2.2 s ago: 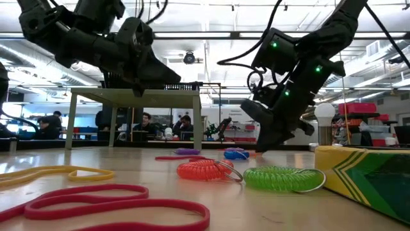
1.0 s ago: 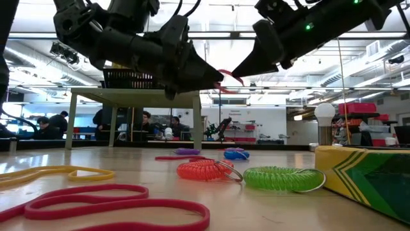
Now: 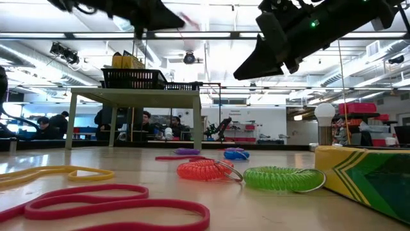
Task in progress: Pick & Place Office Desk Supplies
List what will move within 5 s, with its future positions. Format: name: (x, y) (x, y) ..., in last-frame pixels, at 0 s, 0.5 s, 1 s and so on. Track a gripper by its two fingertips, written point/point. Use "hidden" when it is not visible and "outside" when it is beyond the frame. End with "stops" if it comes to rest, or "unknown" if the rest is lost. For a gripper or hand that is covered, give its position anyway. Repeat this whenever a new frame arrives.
robot's left gripper: (185, 26)/(185, 26) (149, 14)/(149, 14) (131, 68)/(131, 68) (125, 78)/(126, 78) (118, 68)/(121, 68) (124, 32)/(124, 31) (139, 31)/(139, 30) (161, 45)/(161, 44) (193, 107)/(193, 107) (210, 117)/(215, 118) (198, 132)/(207, 135)
robot's right gripper: (235, 76)/(238, 77) (238, 81)/(238, 81) (237, 80)/(237, 80) (237, 80)/(237, 80) (236, 79)/(236, 79) (235, 80)/(235, 80) (236, 85)/(236, 85) (247, 92)/(247, 92) (273, 109)/(273, 109) (283, 121)/(283, 121) (289, 127)/(289, 127)

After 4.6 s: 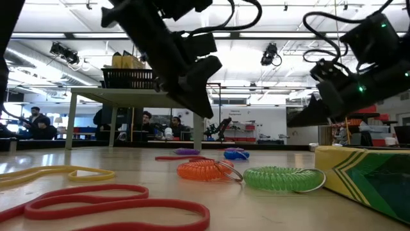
red rubber band: (184, 158) (184, 158) (184, 158) (184, 158) (184, 158) (184, 158) (184, 158) (184, 158) (184, 158) (187, 147) (202, 90)
purple coil keychain: (187, 151) (187, 151) (189, 150) (188, 151) (183, 153) (180, 153) (178, 153) (178, 153) (177, 154) (180, 137) (197, 55)
robot's left gripper: (206, 116)/(211, 117) (193, 139)/(203, 144) (192, 151)/(196, 154) (189, 151)/(188, 152) (187, 151)/(186, 156) (188, 152)/(188, 152) (194, 86)/(195, 85) (185, 146)/(188, 148) (183, 152)/(183, 154) (178, 149)/(178, 149) (198, 57)/(199, 56)

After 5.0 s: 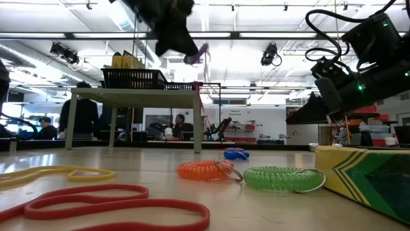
red rubber band: (202, 90) (165, 102) (150, 156) (146, 158) (144, 158) (151, 140) (164, 110) (173, 110) (164, 99) (163, 92) (164, 113)
purple coil keychain: (197, 55) (175, 71) (139, 131) (128, 150) (121, 148) (132, 114) (157, 73) (174, 78) (165, 68) (165, 62) (166, 83)
robot's left gripper: (198, 57)/(199, 56) (184, 72)/(184, 71) (141, 129)/(140, 127) (141, 136)/(136, 135) (132, 160)/(123, 161) (134, 124)/(133, 124) (171, 53)/(171, 53) (176, 70)/(176, 71) (169, 56)/(169, 57) (168, 48)/(168, 49) (168, 70)/(167, 71)

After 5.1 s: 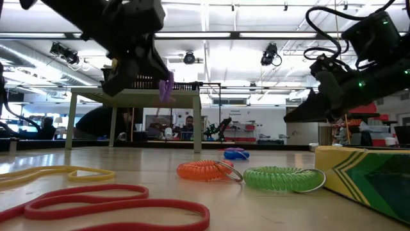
red rubber band: (164, 117) (197, 112) (203, 116) (210, 126) (205, 125) (203, 137) (204, 158) stops
purple coil keychain: (167, 87) (189, 78) (193, 76) (192, 65) (194, 36) (184, 49) (176, 57) hidden hidden hidden hidden
robot's left gripper: (169, 74)/(169, 76) (194, 64)/(194, 65) (196, 65)/(195, 66) (191, 59)/(191, 60) (192, 21)/(192, 21) (182, 42)/(183, 42) (175, 55)/(175, 56) (174, 76)/(175, 77) (171, 76)/(175, 78) (185, 58)/(185, 58) (188, 57)/(188, 57)
robot's right gripper: (284, 119)/(284, 120) (229, 85)/(231, 90) (199, 79)/(202, 84) (219, 97)/(219, 97) (198, 93)/(198, 94) (197, 98)/(205, 107) (199, 96)/(205, 103) (198, 95)/(206, 103) (199, 95)/(205, 103) (235, 111)/(235, 111) (255, 104)/(255, 104)

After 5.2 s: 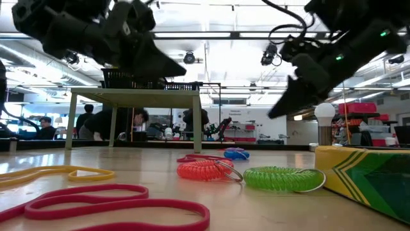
red rubber band: (204, 158) (204, 158) (204, 158) (204, 158) (204, 158) (199, 152) (180, 111) (173, 45) hidden hidden hidden
robot's left gripper: (186, 73)/(186, 72) (205, 100)/(205, 100) (214, 110)/(214, 110) (216, 145)/(217, 146) (195, 149)/(201, 154) (192, 160)/(192, 160) (190, 74)/(190, 74) (173, 10)/(173, 10) (146, 35)/(146, 35) (136, 62)/(136, 62) (129, 61)/(133, 61)
robot's right gripper: (269, 116)/(269, 117) (322, 103)/(321, 108) (356, 108)/(344, 123) (342, 122)/(333, 133) (310, 130)/(305, 136) (296, 131)/(292, 135) (283, 127)/(281, 129) (267, 115)/(266, 119) (261, 109)/(261, 114) stops

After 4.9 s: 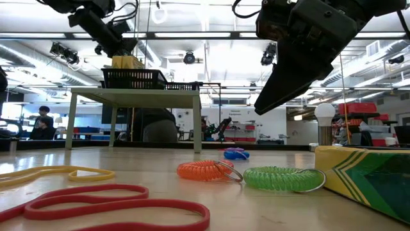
yellow crayon box: (122, 70) (122, 70) (122, 70) (124, 71) (133, 73) (135, 74) (135, 74) (134, 75) (130, 75) stops
yellow crayon box: (133, 70) (133, 70) (133, 70) (136, 71) (152, 73) (153, 73) (153, 73) (152, 73) (148, 74) stops
robot's left gripper: (131, 64)/(135, 64) (121, 63)/(126, 64) (116, 43)/(119, 42) (139, 56)/(139, 55) (155, 56)/(155, 55) (158, 49)/(158, 48) (164, 47)/(166, 45) (168, 59)/(174, 62) (160, 60)/(162, 62) (154, 47)/(155, 47) (115, 50)/(116, 49)
robot's right gripper: (259, 108)/(259, 113) (258, 108)/(258, 112) (254, 110)/(255, 111) (240, 109)/(240, 109) (239, 105)/(240, 105) (239, 104)/(239, 104) (237, 103)/(238, 103) (237, 102)/(237, 103) (237, 103)/(237, 103) (237, 103)/(237, 103) (230, 96)/(230, 96)

